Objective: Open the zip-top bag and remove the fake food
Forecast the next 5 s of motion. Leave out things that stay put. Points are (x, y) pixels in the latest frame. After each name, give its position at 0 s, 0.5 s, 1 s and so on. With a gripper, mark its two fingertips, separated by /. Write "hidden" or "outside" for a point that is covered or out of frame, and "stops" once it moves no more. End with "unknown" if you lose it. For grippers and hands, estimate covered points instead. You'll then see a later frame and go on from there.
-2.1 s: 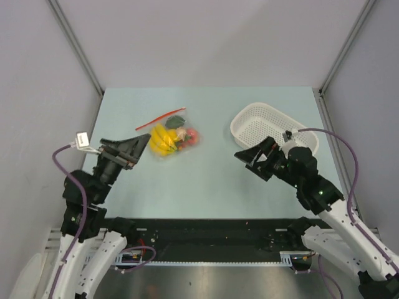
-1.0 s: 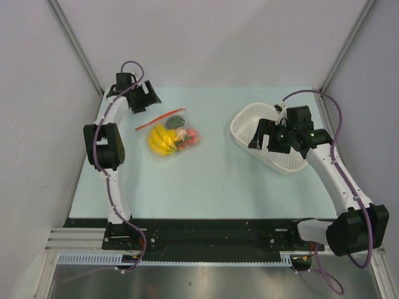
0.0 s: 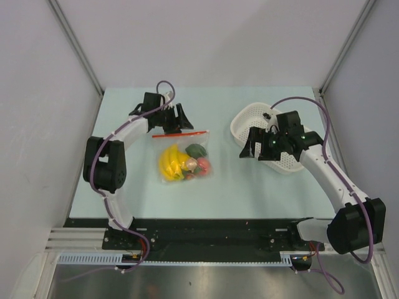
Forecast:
clear zip-top bag with orange zipper: (183, 156) (183, 156) (183, 156) (181, 157) (178, 157) (177, 159) (177, 165) (180, 169) (181, 169) (181, 171) (182, 173)
yellow banana bunch: (170, 163) (170, 163) (170, 163) (169, 164) (167, 167) (168, 170) (171, 175) (175, 179) (175, 180) (175, 182) (177, 184)
yellow mango: (183, 161) (183, 161) (183, 161) (182, 161) (180, 161) (181, 165) (183, 171) (186, 176) (185, 177) (183, 179) (184, 180)
dark green avocado: (195, 151) (195, 151) (195, 151) (193, 150) (188, 149) (187, 151) (188, 159) (190, 164) (191, 169) (193, 173) (194, 175)
small beige garlic bulb: (191, 163) (191, 163) (191, 163) (190, 163) (188, 166) (190, 175) (194, 178) (197, 179) hidden hidden hidden
robot's left gripper: (182, 132)/(193, 128) (173, 128)/(185, 125) (164, 150)/(178, 148) (153, 156)/(168, 153) (157, 150)/(172, 147) (159, 138)/(174, 137) (166, 150)/(183, 152) (181, 152)/(182, 152) (180, 154)/(180, 154) (173, 142)/(184, 143) (173, 139)/(183, 141)
robot's right gripper: (241, 156)/(258, 158) (209, 134)/(226, 137) (198, 123)/(216, 128) (196, 132)/(209, 135) (193, 129)/(193, 129) (184, 129)/(184, 129) (185, 142)/(185, 142) (186, 143)/(186, 143) (186, 145)/(186, 145) (188, 148)/(188, 148) (188, 152)/(188, 152)

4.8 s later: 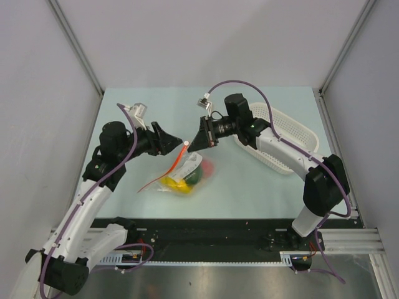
clear zip-top bag with orange zipper: (182, 172) (183, 174) (183, 174) (183, 174) (186, 172) (195, 162) (198, 155) (197, 156) (196, 159) (194, 164) (192, 163)
yellow banana bunch: (176, 184) (178, 185) (178, 185) (178, 185) (181, 183) (192, 176) (194, 173) (194, 174) (193, 175) stops
yellow mango: (183, 180) (184, 181) (184, 181) (184, 181) (187, 179) (197, 172) (199, 169) (199, 171) (198, 172) (198, 174) (195, 174)
dark green avocado: (193, 175) (194, 176) (195, 177) (195, 177) (198, 174) (207, 163) (209, 158) (208, 159) (208, 161) (206, 164) (204, 163)
pinkish red fruit: (206, 168) (207, 166) (207, 166) (207, 166) (210, 163) (216, 153) (213, 148) (211, 149) (214, 151) (217, 153) (215, 155)
robot's left gripper: (170, 139)/(181, 140) (180, 145)/(186, 146) (186, 145)/(187, 145) (187, 145)/(187, 145) (186, 150)/(186, 150) (182, 159)/(182, 159) (176, 174)/(176, 174) (171, 186)/(171, 186) (165, 176)/(175, 177) (170, 160)/(180, 161) (180, 164)/(180, 164)
robot's right gripper: (188, 150)/(188, 150) (188, 153)/(188, 153) (189, 153)/(189, 153) (188, 152)/(188, 152) (191, 149)/(191, 149) (199, 135)/(199, 135) (204, 125)/(204, 125) (203, 125)/(203, 125) (200, 132)/(200, 132) (196, 139)/(196, 139) (194, 137)/(194, 137)

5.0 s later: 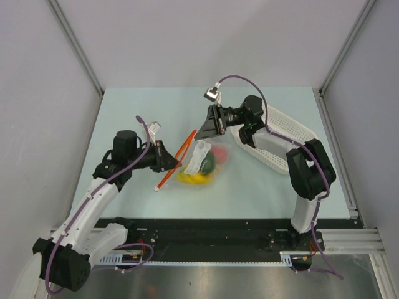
clear zip-top bag with orange zipper: (194, 162) (173, 168) (163, 173) (166, 175) (167, 176) (168, 177) (166, 180) (167, 181) (172, 178) (175, 176) (178, 176)
yellow banana bunch: (194, 177) (170, 183) (152, 186) (155, 188) (157, 188) (158, 190) (156, 192) (157, 194) (164, 191) (169, 188) (173, 188)
yellow mango: (198, 174) (169, 176) (152, 176) (156, 178) (158, 179) (160, 181) (159, 184) (160, 186) (164, 185) (166, 184) (168, 184)
dark green avocado: (206, 163) (185, 167) (170, 173) (172, 175) hidden hidden hidden hidden (182, 169) stops
pinkish red fruit: (219, 154) (182, 159) (163, 158) hidden hidden hidden (162, 160) (163, 161) (166, 158) (169, 156) (171, 157)
robot's left gripper: (181, 164)/(181, 164) (158, 158)/(158, 158) (167, 158)/(167, 158) (175, 161)/(175, 161) (178, 162)/(178, 162) (181, 164)/(181, 164) (181, 168)/(181, 168) (182, 173)/(182, 173) (182, 169)/(182, 169) (184, 169)/(184, 169) (186, 169)/(186, 169)
robot's right gripper: (195, 137)/(195, 137) (194, 138)/(202, 141) (184, 156)/(193, 155) (178, 169)/(185, 169) (174, 174)/(182, 174) (174, 182)/(183, 183) (171, 185)/(180, 187) (174, 188)/(174, 188) (184, 179)/(184, 179) (190, 180)/(190, 180) (184, 179)/(193, 177)

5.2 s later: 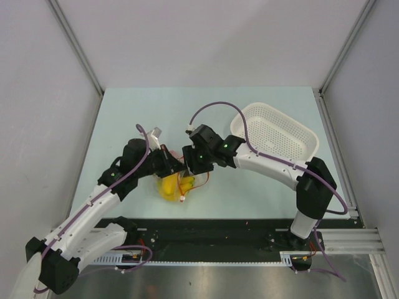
clear zip-top bag with orange zipper: (179, 176) (181, 178) (180, 179) (180, 181) (179, 181) (183, 179) (196, 173) (204, 171) stops
yellow banana bunch: (175, 188) (178, 189) (177, 191) (176, 193) (176, 194) (175, 194) (190, 190) (197, 188) stops
yellow mango: (169, 184) (171, 185) (171, 186) (171, 187) (174, 189) (193, 177) (225, 146) (274, 140) (290, 147) hidden hidden
dark green avocado: (185, 171) hidden hidden hidden hidden (186, 174) (198, 169) (209, 170) stops
pinkish red fruit: (172, 158) (175, 159) (174, 160) (173, 161) (172, 162) hidden (185, 168) (200, 166) (203, 163) stops
robot's left gripper: (186, 167)/(186, 167) (188, 166)/(188, 166) (186, 169)/(186, 169) (183, 168)/(183, 168) (185, 172)/(185, 172) (186, 168)/(186, 168) (195, 157)/(195, 157) (198, 157)/(198, 157) (199, 153)/(199, 153) stops
robot's right gripper: (185, 175)/(195, 173) (180, 178)/(185, 177) (176, 181)/(187, 182) (172, 179)/(181, 182) (177, 182)/(182, 183) (194, 171)/(201, 171) (231, 127)/(240, 128) (283, 126)/(291, 131) (288, 143)/(301, 149) (269, 140)/(290, 147) (223, 154)/(243, 157)

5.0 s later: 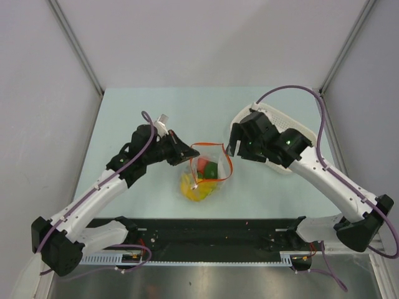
clear zip-top bag with orange zipper: (205, 171) (205, 168) (206, 166) (208, 167) (205, 172) (204, 173) (204, 175) (204, 177) (202, 178) stops
pinkish red fruit: (203, 164) (202, 162) (203, 159) (206, 158) hidden hidden hidden (203, 159) (201, 159) (199, 157) (196, 157)
robot's left gripper: (199, 153)/(199, 153) (199, 151)/(199, 151) (202, 148)/(202, 148) (204, 148)/(204, 148) (205, 153)/(205, 153) (208, 156)/(208, 156) (211, 159)/(211, 159) (212, 162)/(212, 162) (216, 167)/(216, 167) (212, 168)/(212, 168) (208, 170)/(208, 170)
robot's right gripper: (229, 150)/(248, 154) (221, 154)/(231, 155) (212, 158)/(219, 159) (214, 169)/(221, 170) (217, 181)/(225, 182) (215, 185)/(217, 186) (216, 188)/(223, 189) (211, 188)/(219, 190) (208, 193)/(218, 195) (212, 191)/(212, 191) (218, 185)/(218, 185)

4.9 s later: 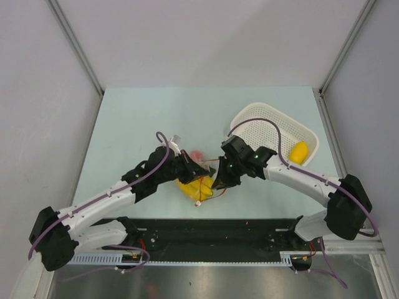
clear zip-top bag with orange zipper: (199, 178) (197, 176) (193, 173) (193, 172) (193, 171) (191, 174) (192, 179) (200, 183) (201, 180) (203, 179) (205, 180)
yellow banana bunch: (196, 186) (206, 181) (216, 178) (231, 163) (251, 136) (259, 132) (260, 133) hidden (261, 135) stops
dark green avocado: (208, 171) hidden hidden (203, 171) (201, 171) (198, 173) (198, 177) (203, 180) (209, 179) (211, 178) (207, 178)
pinkish red fruit: (196, 157) (195, 157) (193, 155) (194, 156) (194, 156) (192, 157) (192, 160) (196, 164) (197, 167) (196, 169) (192, 172)
small beige garlic bulb: hidden (175, 179) (175, 179) (174, 179) (173, 179) (171, 180) (170, 181) (175, 188) (181, 190) (185, 192) (193, 199)
robot's left gripper: (209, 172)/(209, 172) (203, 166)/(203, 166) (195, 161)/(195, 161) (193, 160)/(193, 160) (194, 162)/(194, 162) (192, 163)/(192, 163) (193, 170)/(193, 170) (205, 172)/(205, 172) (211, 165)/(211, 165) (214, 163)/(214, 163) (218, 161)/(218, 161)
robot's right gripper: (215, 188)/(215, 188) (227, 183)/(227, 183) (238, 181)/(238, 181) (253, 172)/(253, 172) (271, 143)/(271, 143) (274, 142)/(274, 142) (272, 140)/(286, 148) (230, 154)/(245, 154) (215, 179)/(220, 179) (211, 176)/(216, 176) (207, 175)/(217, 175)

